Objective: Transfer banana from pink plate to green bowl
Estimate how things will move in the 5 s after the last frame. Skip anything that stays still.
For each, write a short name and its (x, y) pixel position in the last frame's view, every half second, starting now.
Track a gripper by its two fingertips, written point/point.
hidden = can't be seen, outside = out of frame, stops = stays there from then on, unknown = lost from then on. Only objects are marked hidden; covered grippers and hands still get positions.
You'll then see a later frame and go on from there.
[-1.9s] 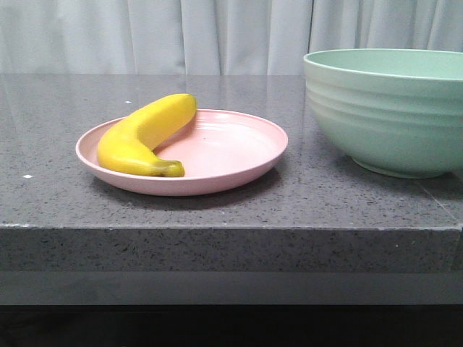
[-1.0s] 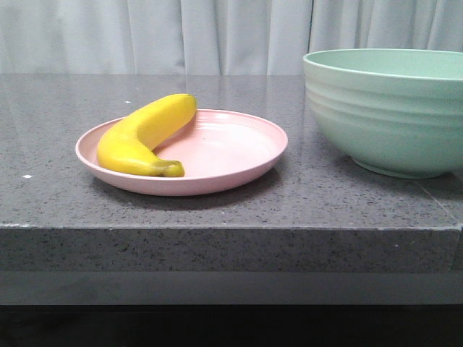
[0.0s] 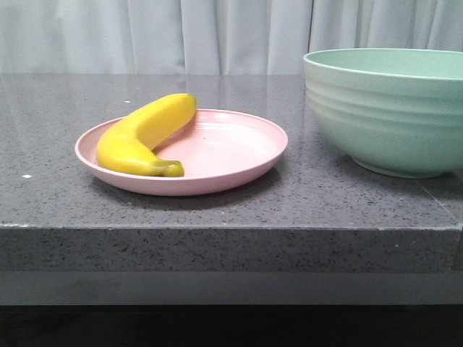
yellow banana: (143, 134) (143, 134) (143, 134) (143, 134) (143, 134) (143, 134) (142, 136) (165, 121) (168, 3) hidden hidden
robot's left gripper: outside outside outside outside outside/(42, 43) (86, 136)/(144, 136) (107, 151)/(154, 153) (132, 131)/(157, 131) outside outside outside

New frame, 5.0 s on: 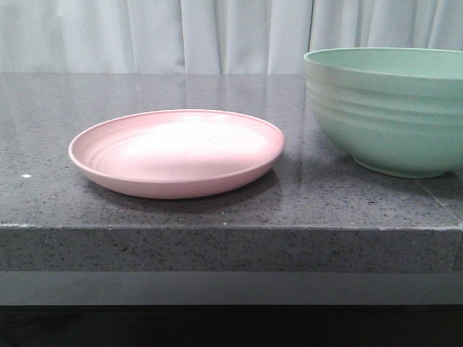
yellow banana: hidden hidden (398, 10) (398, 43) (392, 68) (375, 80) stops
robot's right gripper: outside outside outside outside (367, 30)/(388, 35) (374, 21)/(399, 27) outside outside outside outside outside

